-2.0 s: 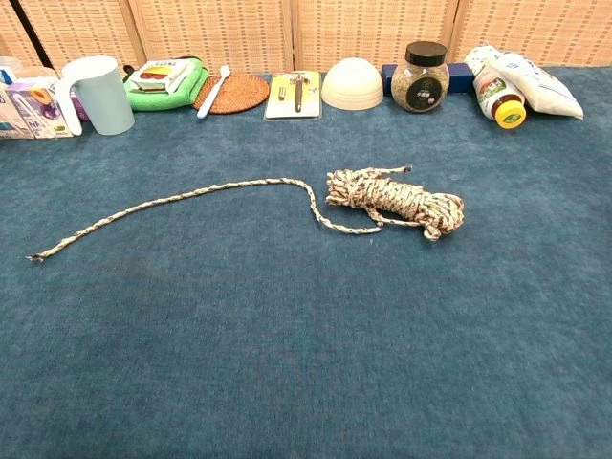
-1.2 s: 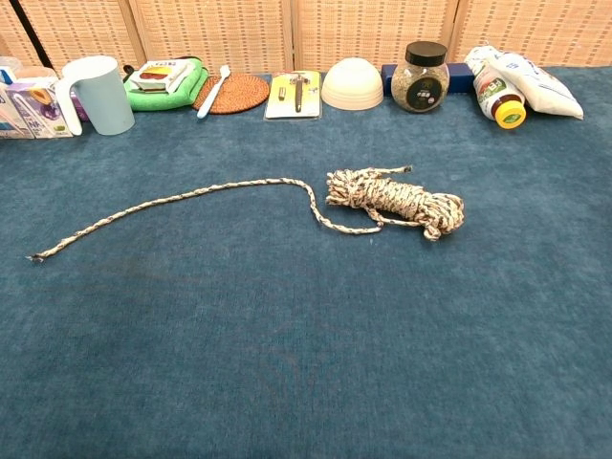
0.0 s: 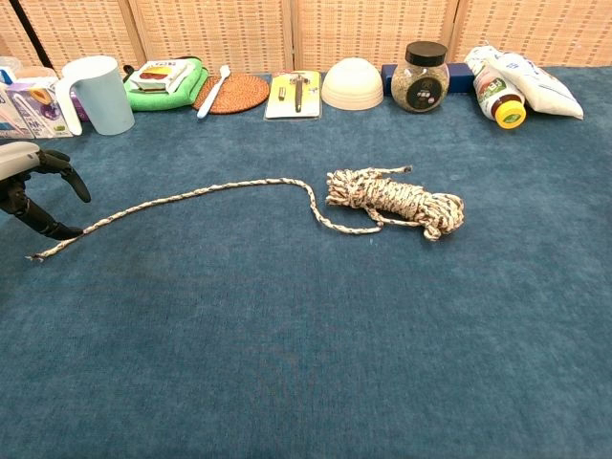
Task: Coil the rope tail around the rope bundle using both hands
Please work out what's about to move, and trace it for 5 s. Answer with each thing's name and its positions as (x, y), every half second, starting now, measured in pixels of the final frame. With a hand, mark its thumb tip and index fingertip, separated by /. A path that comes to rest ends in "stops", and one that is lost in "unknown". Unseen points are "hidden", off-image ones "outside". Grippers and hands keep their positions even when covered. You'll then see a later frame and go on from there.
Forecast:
left robot hand: (81, 232)/(88, 200) (97, 234)/(100, 207) (96, 223)/(106, 210) (101, 226)/(105, 218) (103, 229)/(103, 221) (104, 230)/(105, 222) (99, 225)/(101, 217) (91, 201)/(94, 194) (87, 138)/(90, 130) (94, 80)/(98, 73) (83, 56)/(86, 49)
right robot hand: outside outside outside outside outside outside outside outside outside (485, 213)/(442, 110) (434, 234)/(400, 141)

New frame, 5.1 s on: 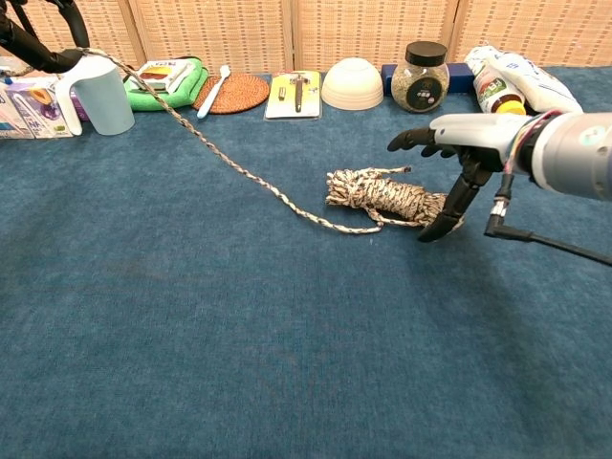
speckled beige rope bundle with tail: (360, 189) (359, 189) (358, 188) (360, 192) (357, 194) (346, 186) (336, 188) (314, 195) (262, 182) (269, 198) (248, 196)
left robot hand: (80, 54)/(83, 46) (59, 38)/(62, 30) (45, 28)/(48, 21) (43, 24)/(47, 18) (48, 24)/(52, 17) outside outside outside outside outside outside
right robot hand: (421, 239)/(389, 148) (414, 240)/(388, 166) (416, 242)/(394, 175) (419, 238)/(403, 185) (407, 223)/(397, 182) (384, 202)/(375, 166) (371, 207)/(362, 172) (339, 218)/(330, 177) (294, 206)/(285, 155) (297, 223)/(287, 176) (277, 223)/(269, 173)

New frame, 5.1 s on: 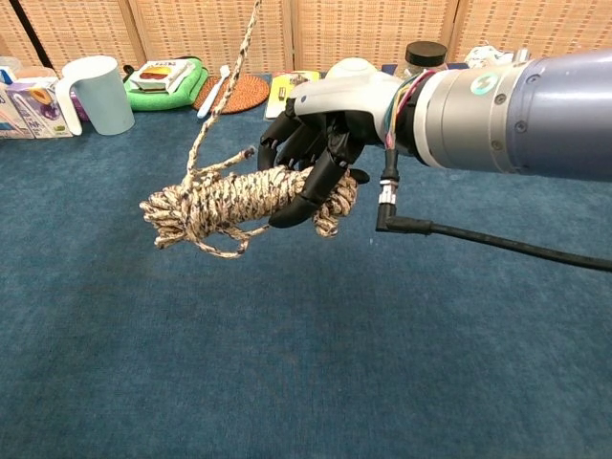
speckled beige rope bundle with tail: (243, 195) (241, 134) (245, 71) (265, 40) (295, 30) (308, 29) (304, 65) (284, 103) (261, 123) (233, 111) (228, 87)
left robot hand: outside outside outside outside outside (150, 0)/(160, 0) (178, 0)/(187, 0) outside outside outside (222, 0)/(241, 0)
right robot hand: (272, 222)/(264, 171) (265, 163)/(267, 109) (265, 101)/(278, 47) (280, 68)/(303, 22) (307, 52)/(333, 12) (317, 47)/(343, 8) (318, 86)/(341, 50) (300, 127)/(317, 89) (277, 147)/(291, 105) (251, 137)/(265, 88) (247, 112)/(263, 62)

